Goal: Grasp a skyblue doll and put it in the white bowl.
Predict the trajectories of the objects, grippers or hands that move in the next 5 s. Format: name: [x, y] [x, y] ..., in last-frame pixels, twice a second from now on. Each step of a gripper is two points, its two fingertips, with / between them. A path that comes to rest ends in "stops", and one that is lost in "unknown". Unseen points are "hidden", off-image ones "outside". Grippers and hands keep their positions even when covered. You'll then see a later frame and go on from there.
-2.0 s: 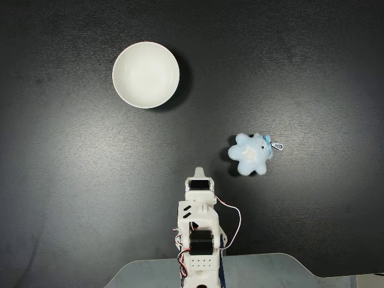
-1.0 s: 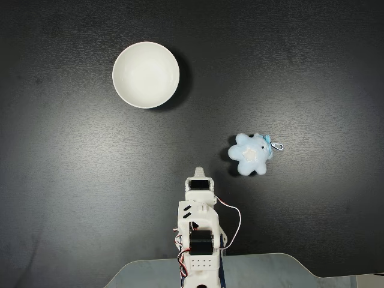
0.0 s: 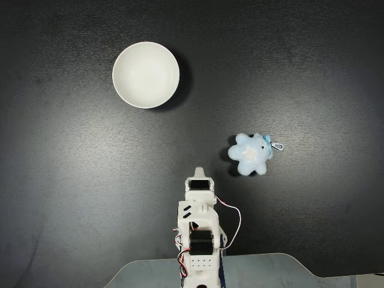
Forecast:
white robot gripper: [200, 167]/[200, 170] [200, 167]/[200, 170] [200, 167]/[200, 170] [204, 158]/[204, 160] [215, 133]/[215, 136] [260, 138]/[258, 141] [280, 150]/[279, 153] [270, 153]/[271, 157] [263, 156]/[265, 159] [256, 158]/[259, 162] [246, 157]/[255, 164]

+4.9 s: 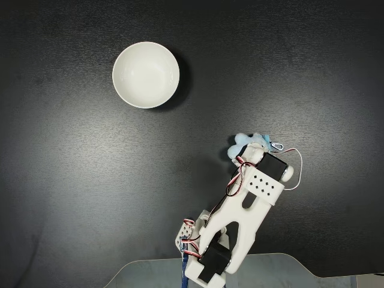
white robot gripper: [251, 160]/[255, 164] [229, 145]/[255, 164] [236, 137]/[263, 165] [250, 131]/[273, 165] [251, 130]/[274, 165] [244, 133]/[271, 164] [238, 136]/[267, 164] [236, 139]/[265, 163] stops

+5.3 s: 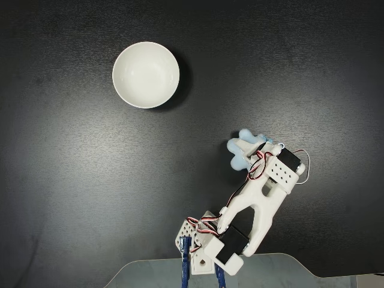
sky-blue plush doll: [250, 151] [255, 157] [260, 157] [271, 119] [152, 105] [123, 101] [130, 82] [142, 67] [144, 69] stops
white robot gripper: [236, 142]/[265, 163] [248, 156]/[264, 163] [255, 155]/[266, 161] [263, 119]/[272, 125] [147, 109]/[157, 111] [119, 106]/[130, 106] [124, 86]/[134, 87] [133, 70]/[143, 72] [127, 67]/[144, 74] [140, 46]/[165, 72] [194, 72]/[204, 107]

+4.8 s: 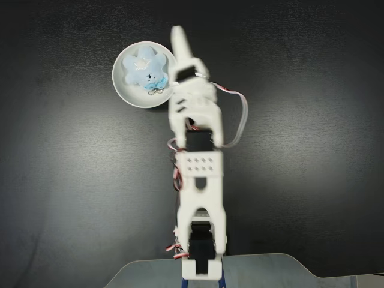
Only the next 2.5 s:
white robot gripper: [176, 26]/[196, 70] [221, 139]/[216, 162] [202, 143]/[201, 156] [196, 154]/[196, 158] [197, 167]/[197, 170] [199, 167]/[199, 170]

